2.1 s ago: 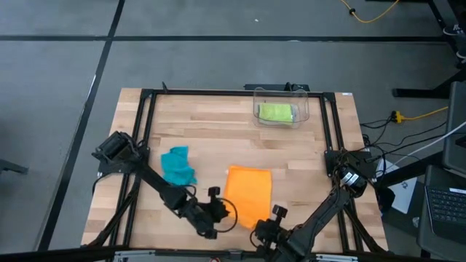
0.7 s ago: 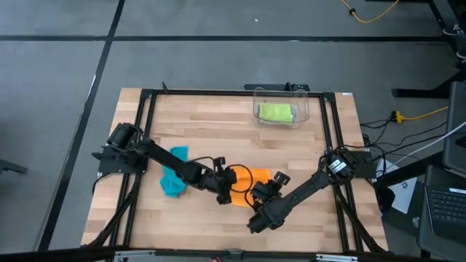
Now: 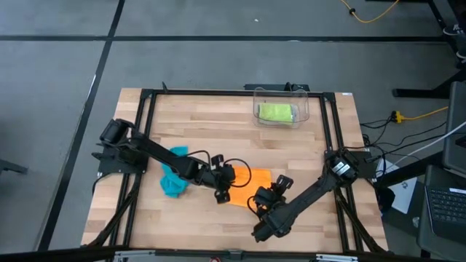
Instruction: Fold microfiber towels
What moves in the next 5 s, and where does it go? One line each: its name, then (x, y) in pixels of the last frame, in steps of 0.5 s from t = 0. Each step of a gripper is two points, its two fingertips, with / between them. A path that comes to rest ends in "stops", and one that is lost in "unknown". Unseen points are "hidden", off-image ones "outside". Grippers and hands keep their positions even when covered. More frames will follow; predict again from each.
robot's right gripper: (269, 187)/(273, 182) (271, 171)/(274, 166) (293, 182)/(295, 179) (276, 194)/(277, 191) (270, 187)/(274, 183) (268, 185)/(272, 180) (269, 184)/(270, 184) (262, 187)/(262, 186) (267, 187)/(271, 180) (269, 187)/(275, 181) (263, 191)/(268, 185)

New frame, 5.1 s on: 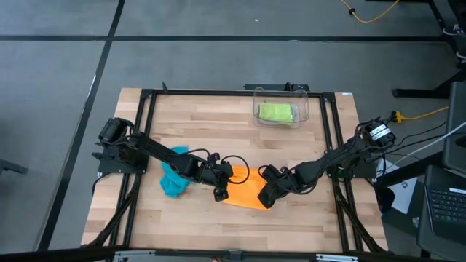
robot's left gripper: (229, 176)/(230, 180) (229, 176)/(230, 180) (229, 176)/(230, 180) (229, 176)/(230, 180) (237, 173)/(238, 177) (244, 177)/(244, 183) (248, 173)/(247, 182) (242, 175)/(242, 184) (230, 182)/(230, 190) (225, 179)/(226, 187) (226, 181)/(226, 182)
robot's right gripper: (261, 192)/(266, 186) (264, 189)/(268, 184) (262, 185)/(262, 184) (255, 173)/(255, 173) (251, 177)/(251, 177) (254, 178)/(254, 178) (250, 181)/(250, 181) (249, 178)/(249, 178) (253, 177)/(253, 177) stops

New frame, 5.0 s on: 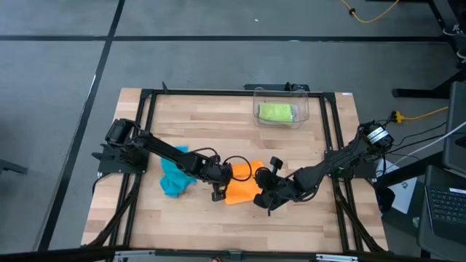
orange microfiber towel: (244, 182) (243, 181) (243, 180) (243, 180) (243, 179) (243, 179) (243, 178) (243, 178) (242, 183) (241, 188) (240, 194)
robot's left gripper: (226, 181)/(226, 182) (227, 177)/(227, 177) (225, 173)/(225, 173) (225, 172)/(225, 173) (225, 164)/(226, 168) (228, 193)/(229, 197) (233, 197)/(233, 201) (232, 197)/(232, 205) (232, 198)/(232, 208) (228, 201)/(228, 211) (219, 195)/(220, 204)
robot's right gripper: (253, 177)/(253, 177) (254, 173)/(254, 173) (255, 167)/(255, 167) (257, 164)/(259, 162) (258, 166)/(262, 160) (259, 188)/(261, 181) (260, 192)/(259, 185) (261, 192)/(260, 185) (262, 192)/(262, 185) (261, 201)/(261, 194) (254, 216)/(256, 209)

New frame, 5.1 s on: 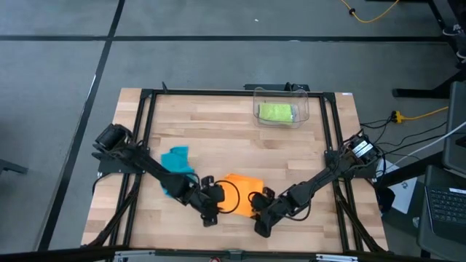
robot's left gripper: (221, 197)/(222, 207) (227, 198)/(230, 207) (226, 196)/(229, 204) stops
robot's right gripper: (251, 218)/(253, 211) (250, 202)/(252, 194) (262, 187)/(265, 181) (261, 188)/(265, 182) (261, 186)/(266, 182) (260, 186)/(265, 182) (260, 183)/(261, 183) (264, 188)/(264, 188) (271, 191)/(272, 189) (269, 196)/(274, 191) (261, 221)/(262, 214)

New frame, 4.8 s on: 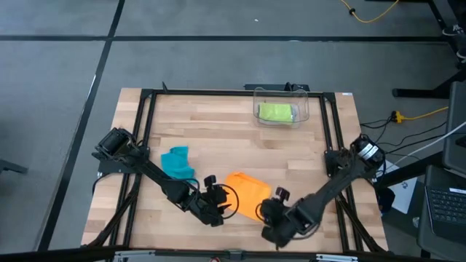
orange microfiber towel: (244, 196) (244, 196) (240, 193) (240, 183) (238, 185) (236, 186) (229, 187) (220, 187) (229, 186) (235, 177) (235, 176)
robot's left gripper: (229, 194)/(231, 204) (228, 198)/(230, 208) (223, 190)/(227, 199) (226, 171)/(228, 180) (243, 187)/(246, 196) (237, 199)/(239, 208) (216, 202)/(218, 211) (217, 179)/(221, 187) (227, 179)/(229, 186) (239, 171)/(241, 178) (228, 208)/(227, 215)

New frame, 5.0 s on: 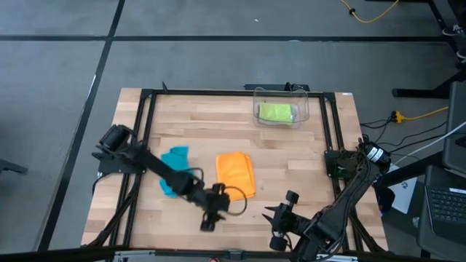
robot's left gripper: (228, 208)/(227, 215) (231, 217)/(228, 227) (234, 208)/(232, 221) (232, 207)/(231, 219) (233, 207)/(231, 219) (232, 208)/(231, 220) (233, 207)/(232, 219) (237, 197)/(237, 209) (235, 199)/(234, 211) (229, 195)/(228, 206) (227, 191)/(226, 203)
robot's right gripper: (263, 214)/(265, 207) (259, 210)/(262, 201) (258, 194)/(263, 181) (278, 175)/(285, 166) (268, 231)/(268, 218) (261, 223)/(257, 210) (265, 195)/(260, 182) (262, 195)/(259, 182) (258, 195)/(256, 181) (255, 198)/(252, 186) (251, 199)/(248, 187)

